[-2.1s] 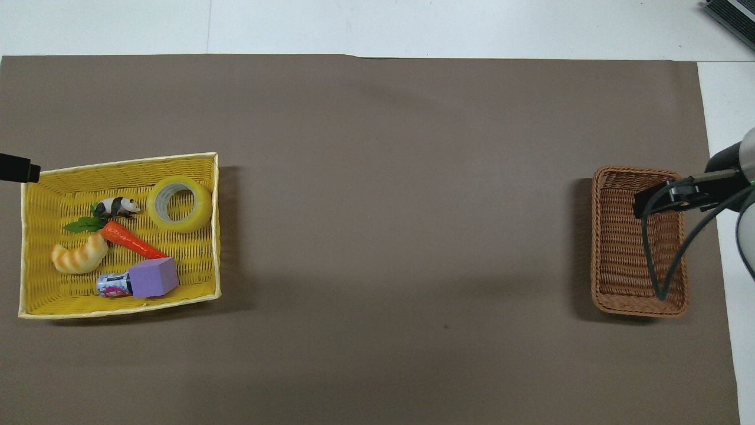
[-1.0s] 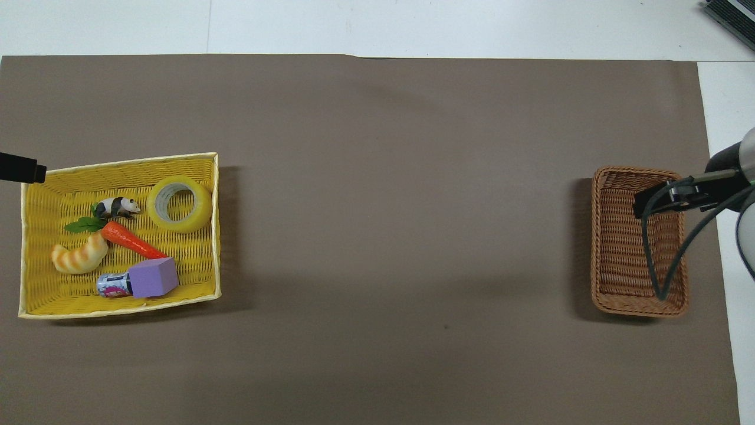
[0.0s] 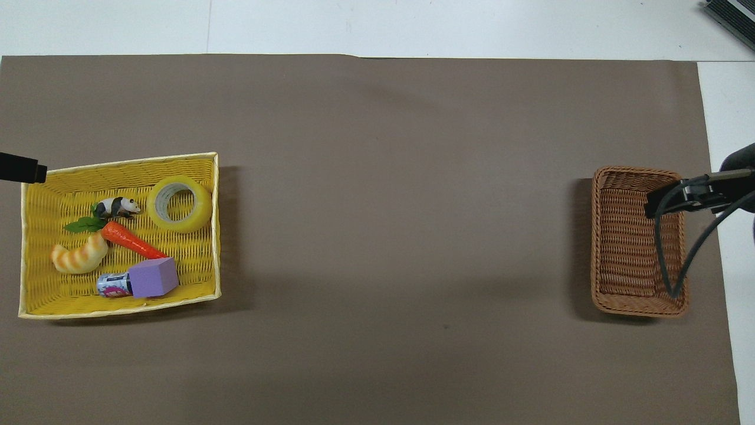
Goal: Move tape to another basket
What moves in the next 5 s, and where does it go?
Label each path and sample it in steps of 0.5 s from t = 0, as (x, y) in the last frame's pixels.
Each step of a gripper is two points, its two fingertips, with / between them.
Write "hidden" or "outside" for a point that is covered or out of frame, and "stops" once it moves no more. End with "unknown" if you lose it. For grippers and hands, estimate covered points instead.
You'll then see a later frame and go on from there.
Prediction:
yellow tape roll: (179, 204) (179, 204) (179, 204) (179, 204) (179, 204) (179, 204) (179, 204) (175, 197) (161, 176) (187, 169) (258, 174)
robot's left gripper: (36, 172)/outside (41, 174)/outside (53, 179)/outside (101, 183)/(41, 175) (128, 186)/(75, 179) (155, 189)/(108, 183) (169, 202)/(127, 197) (159, 205)/(149, 204) (141, 170)/(130, 168) (147, 163)/(135, 162) (242, 174)/(231, 174)
robot's right gripper: (712, 205)/(651, 210) (714, 206)/(653, 210) (716, 208)/(654, 212) (708, 209)/(649, 213) (702, 208)/(646, 212) (701, 208)/(645, 212) (701, 208)/(645, 212) (701, 208)/(645, 212) (700, 208)/(644, 212) (700, 208)/(644, 212) (675, 206)/(626, 212)

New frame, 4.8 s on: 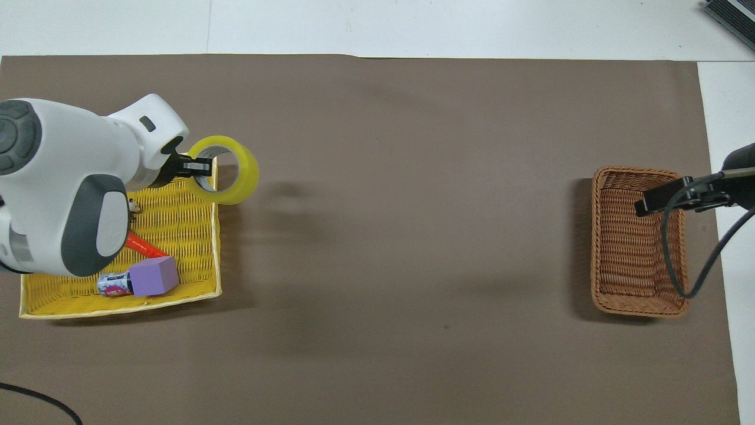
yellow tape roll: (223, 170) (298, 179) (339, 180) (350, 178) (357, 182) (359, 183) (357, 183) (357, 183) (357, 183) (355, 182) (352, 187)
robot's left gripper: (199, 167)/(187, 166) (290, 183)/(279, 184) (317, 180)/(306, 181) (330, 180)/(319, 182) (335, 183)/(324, 185) (337, 185)/(326, 186) (336, 185)/(325, 187) (337, 185)/(326, 187) (337, 186)/(326, 187) (337, 183)/(322, 186) (334, 179)/(287, 188)
robot's right gripper: (696, 205)/(641, 209) (664, 217)/(617, 225) (576, 249)/(535, 261) (483, 256)/(448, 263) (413, 243)/(380, 243) (412, 214)/(381, 208) (409, 199)/(378, 191) (396, 189)/(365, 180) (381, 186)/(358, 181) (364, 186)/(364, 186) (362, 190)/(362, 190)

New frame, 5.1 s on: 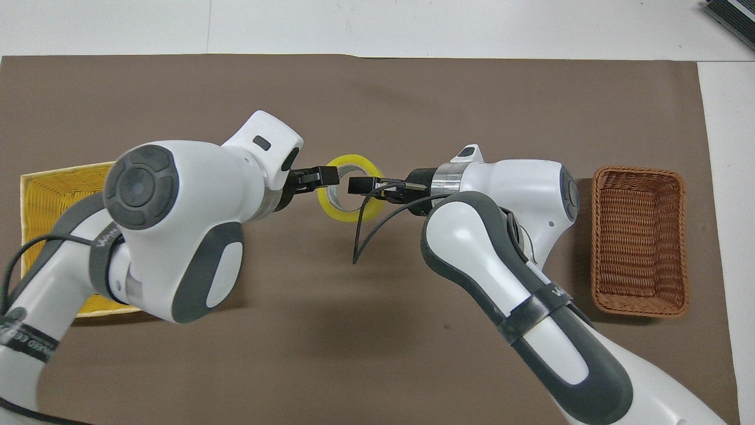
yellow tape roll: (352, 188) (378, 193) (452, 195) (479, 194) (564, 204) (621, 236) (645, 260) (648, 269) (638, 274) (649, 282) (649, 281)
robot's left gripper: (326, 177)/(277, 186) (221, 167)/(168, 171) (102, 152)/(36, 151) (44, 165)/outside (32, 173)/outside stops
robot's right gripper: (362, 192)/(362, 192) (401, 199)/(401, 199) (473, 197)/(473, 197) (520, 190)/(520, 190) (596, 200)/(596, 200) (638, 236)/(638, 236) (659, 265)/(657, 266) (677, 264)/(640, 270) (684, 261)/(641, 269) (695, 255)/(654, 267) (708, 218)/(664, 235)

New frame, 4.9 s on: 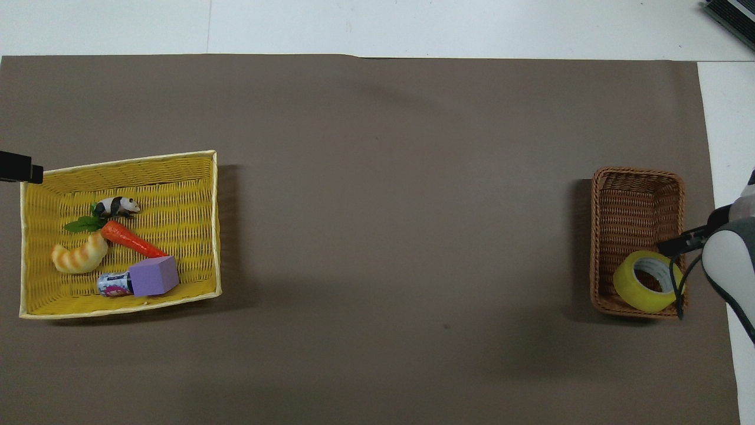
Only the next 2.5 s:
robot's right gripper: (707, 229)/(664, 244) (695, 195)/(645, 207) (692, 197)/(633, 198) (723, 205)/(658, 205) (729, 206)/(664, 205) (734, 207)/(670, 205)

